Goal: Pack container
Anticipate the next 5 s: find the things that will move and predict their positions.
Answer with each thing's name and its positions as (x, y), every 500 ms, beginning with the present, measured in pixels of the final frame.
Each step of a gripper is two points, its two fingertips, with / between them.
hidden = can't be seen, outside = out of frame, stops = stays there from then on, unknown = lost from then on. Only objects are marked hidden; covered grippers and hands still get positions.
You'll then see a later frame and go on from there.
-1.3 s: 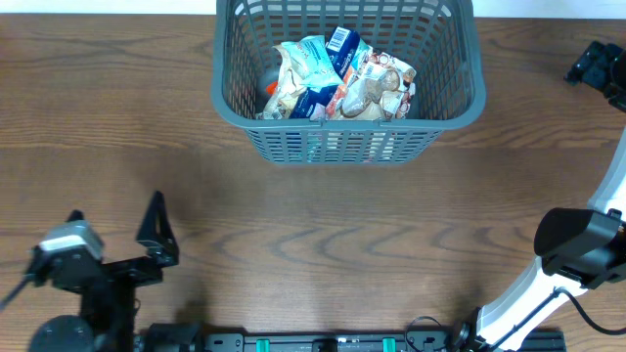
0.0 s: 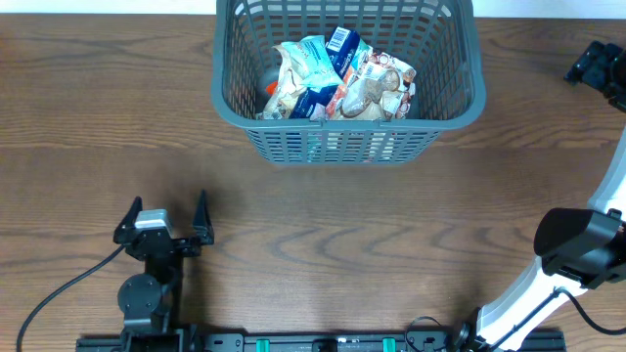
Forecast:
robot's right gripper: (586, 82)/outside (586, 82)/outside (586, 82)/outside (586, 82)/outside (586, 80)/outside outside (548, 72)/(607, 102) (502, 133)/(562, 145) (471, 169)/(528, 173) (461, 180)/(514, 183) (452, 186)/(503, 188)

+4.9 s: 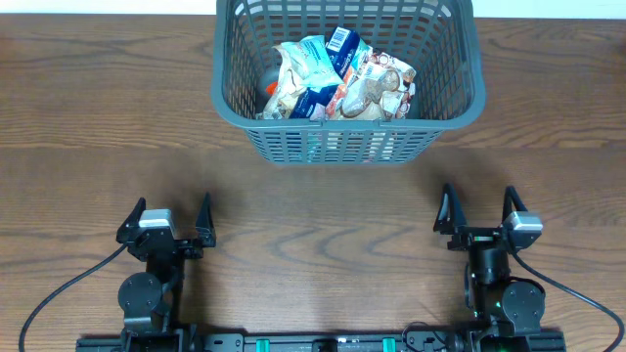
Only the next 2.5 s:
robot's right gripper: (453, 185)/(505, 187) (443, 192)/(493, 194) (436, 197)/(488, 194) stops

